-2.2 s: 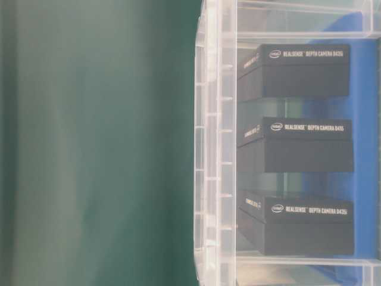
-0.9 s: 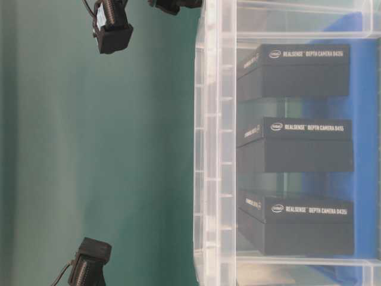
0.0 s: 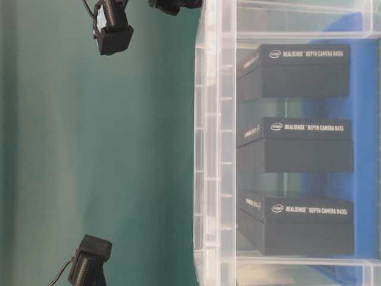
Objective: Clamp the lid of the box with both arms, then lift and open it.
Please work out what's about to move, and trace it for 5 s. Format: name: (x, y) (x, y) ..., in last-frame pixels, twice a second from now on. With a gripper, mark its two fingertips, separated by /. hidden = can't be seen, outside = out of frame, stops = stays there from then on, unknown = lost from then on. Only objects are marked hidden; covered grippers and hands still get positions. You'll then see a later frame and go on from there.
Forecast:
clear plastic lid: (208, 148) (195, 147) (167, 146) (144, 145) (142, 145) (139, 145) (141, 144) (143, 143) (150, 143) (205, 143) (323, 143)

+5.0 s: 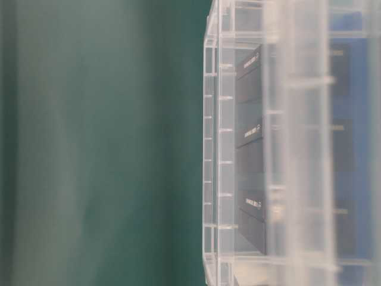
clear plastic lid: (326, 143) (359, 143) (380, 143) (380, 143) hidden hidden hidden hidden hidden hidden hidden
right gripper: outside outside outside outside outside outside outside (105, 20)/(113, 13) (121, 23)/(128, 17) (139, 27)/(146, 22) (156, 31)/(162, 27)

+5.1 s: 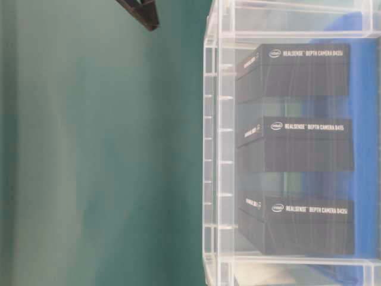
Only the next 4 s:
right gripper: (151, 30)/(157, 26) (139, 23)/(145, 19) (136, 20)/(144, 16) (137, 19)/(145, 15) (138, 18)/(145, 14) (139, 17)/(146, 13) (141, 17)/(148, 12) stops

